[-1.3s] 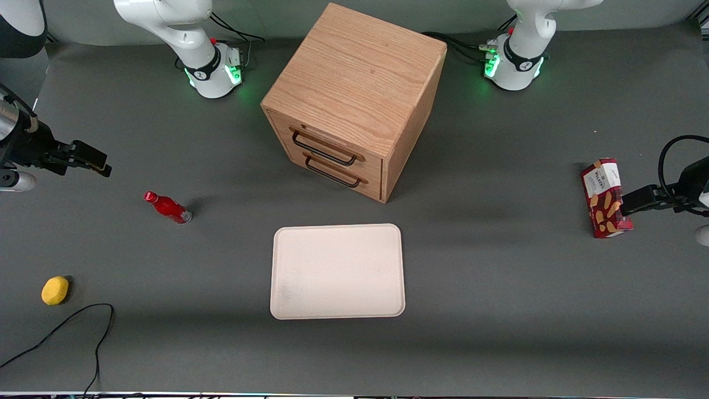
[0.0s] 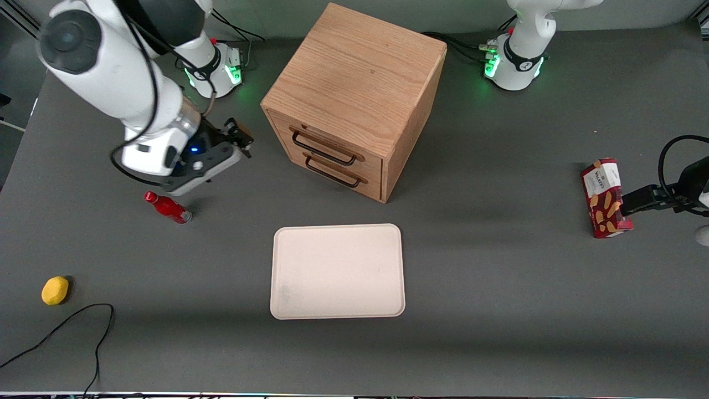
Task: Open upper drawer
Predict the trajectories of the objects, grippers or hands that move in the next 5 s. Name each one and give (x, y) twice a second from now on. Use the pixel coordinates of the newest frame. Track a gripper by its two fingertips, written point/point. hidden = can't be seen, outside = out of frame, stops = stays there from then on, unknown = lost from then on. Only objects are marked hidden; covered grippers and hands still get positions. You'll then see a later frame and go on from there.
wooden upper drawer with black handle: (345, 111) (345, 111) (345, 111) (345, 111) (345, 111) (345, 111) (345, 111) (337, 125) (324, 149) (313, 168) (305, 181)
gripper: (211, 179)/(248, 156) (256, 183)/(281, 151) (295, 175)/(314, 143) (305, 175)/(323, 144) (306, 177)/(324, 147) (306, 181)/(324, 151) (309, 187)/(326, 157) (295, 202)/(315, 173) (268, 227)/(289, 197) (252, 246)/(275, 217) (231, 261)/(257, 232)

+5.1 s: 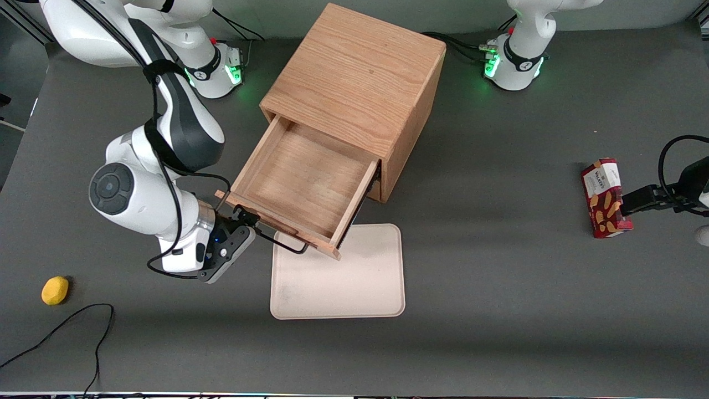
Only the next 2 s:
gripper: (232, 261)/(259, 232) (132, 248)/(171, 220) (74, 185)/(114, 183) (74, 185)/(114, 186) (80, 207)/(121, 208)

